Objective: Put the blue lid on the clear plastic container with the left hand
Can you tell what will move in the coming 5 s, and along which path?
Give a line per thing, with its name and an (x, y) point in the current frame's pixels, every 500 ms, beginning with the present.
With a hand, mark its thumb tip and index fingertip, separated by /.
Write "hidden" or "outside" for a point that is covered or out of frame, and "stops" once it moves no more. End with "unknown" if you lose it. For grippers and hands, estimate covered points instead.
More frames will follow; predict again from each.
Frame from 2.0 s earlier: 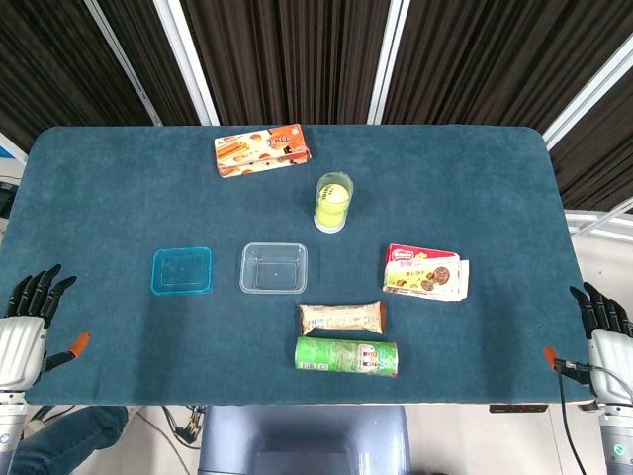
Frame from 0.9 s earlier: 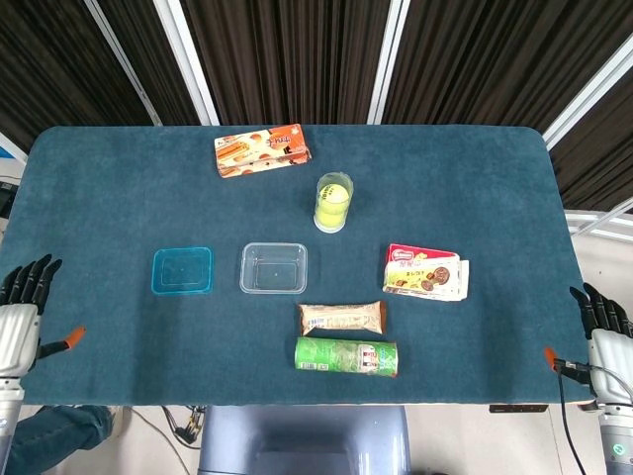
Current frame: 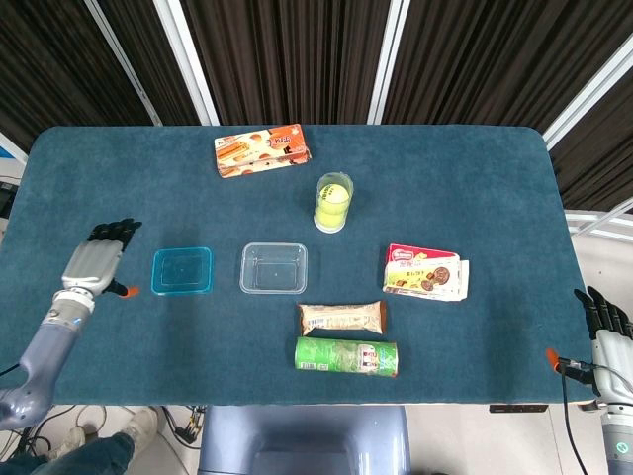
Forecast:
blue plastic lid: (182, 270) (182, 270) (182, 270) (182, 270) (182, 270) (182, 270) (182, 269) (179, 263) (185, 256) (222, 250) (268, 259)
left robot hand: (137, 290)/(140, 224) (159, 292)/(165, 230) (173, 293)/(183, 234) (178, 299)/(190, 238) (180, 296)/(192, 237) (181, 298)/(194, 240) (181, 298)/(195, 238) (178, 293)/(189, 234) (183, 287)/(194, 225) (216, 281)/(232, 215) (261, 289)/(280, 224)

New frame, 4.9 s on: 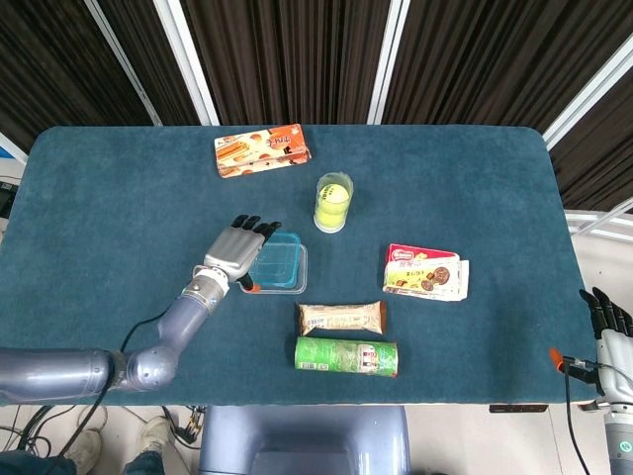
robot's left hand: (262, 263) (266, 263) (266, 267) (268, 269) stops

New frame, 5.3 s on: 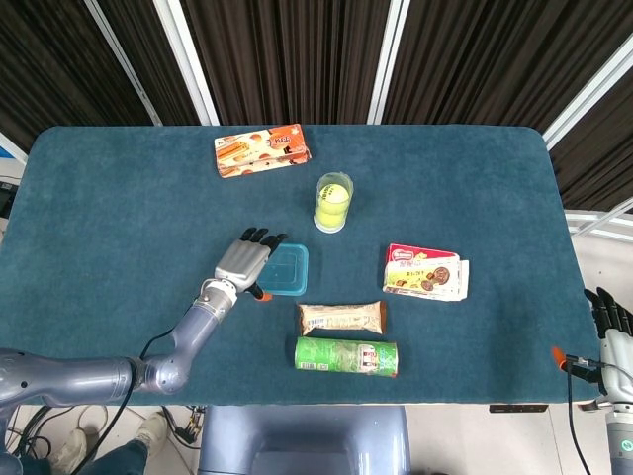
left robot hand: (271, 297)/(287, 236) (271, 298)/(287, 236) (268, 299)/(287, 237) (262, 299)/(284, 239) (263, 299)/(289, 239) (272, 282)/(294, 237) (282, 256)/(289, 243) (285, 251)/(285, 246) (285, 249)/(285, 245) (292, 253)/(293, 249) (298, 254)/(298, 250)

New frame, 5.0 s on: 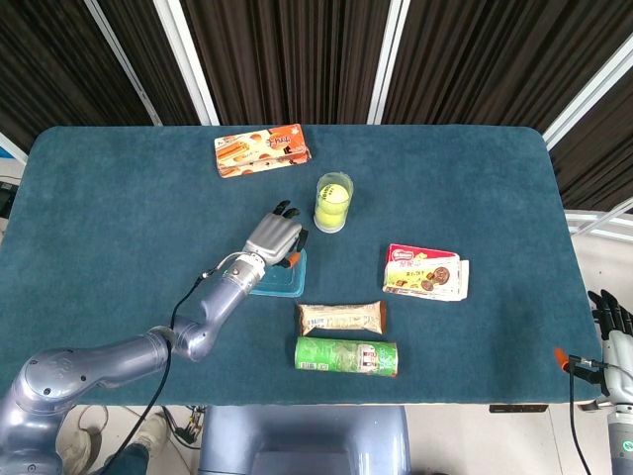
left robot hand: (299, 254)/(299, 250) (300, 251)/(301, 247) (301, 253)/(302, 249) (302, 255)/(303, 252) (302, 256)/(303, 252) (303, 257)/(304, 253) (304, 264)/(305, 260) (303, 289)/(305, 284) (298, 292)/(301, 286) (292, 292)/(296, 286) (291, 294)/(295, 288)

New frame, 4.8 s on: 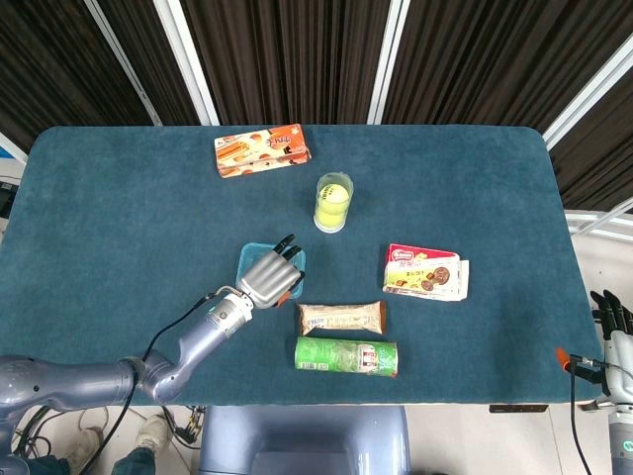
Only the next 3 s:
left robot hand: (290, 293)/(294, 287) (292, 295)/(296, 289) (294, 297)/(298, 291) (293, 297)/(297, 291) (290, 294)/(295, 288) (284, 284)/(288, 277) (235, 279)/(248, 241)

